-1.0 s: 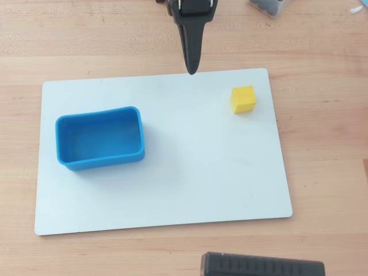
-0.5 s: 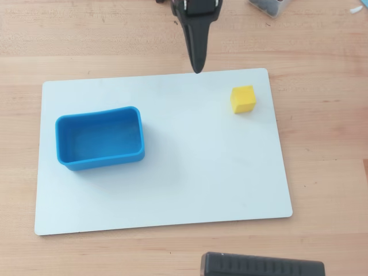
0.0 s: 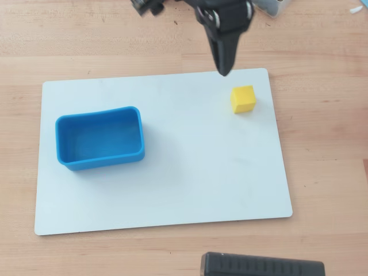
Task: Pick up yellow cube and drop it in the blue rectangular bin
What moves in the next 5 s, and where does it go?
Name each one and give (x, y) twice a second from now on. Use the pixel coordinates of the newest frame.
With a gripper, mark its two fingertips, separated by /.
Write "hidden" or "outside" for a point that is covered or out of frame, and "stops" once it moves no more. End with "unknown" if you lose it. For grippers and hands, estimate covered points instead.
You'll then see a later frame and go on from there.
yellow cube: (243, 99) (243, 99) (243, 99) (243, 99) (243, 99) (242, 98) (241, 96) (230, 100) (179, 111) (128, 117) (117, 133)
gripper: (224, 76)/(224, 76) (247, 85)/(247, 85) (249, 89)/(249, 89) (243, 88)/(247, 98) (246, 84)/(254, 106) (242, 85)/(250, 108) (237, 90)/(242, 105) (232, 96)/(234, 107) (182, 114)/(180, 125) (121, 116)/(115, 126) (110, 116)/(102, 127)

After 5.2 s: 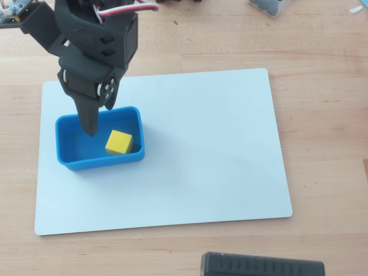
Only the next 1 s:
gripper: (107, 115)/(96, 129) (145, 111)/(142, 120) (188, 86)/(188, 86)

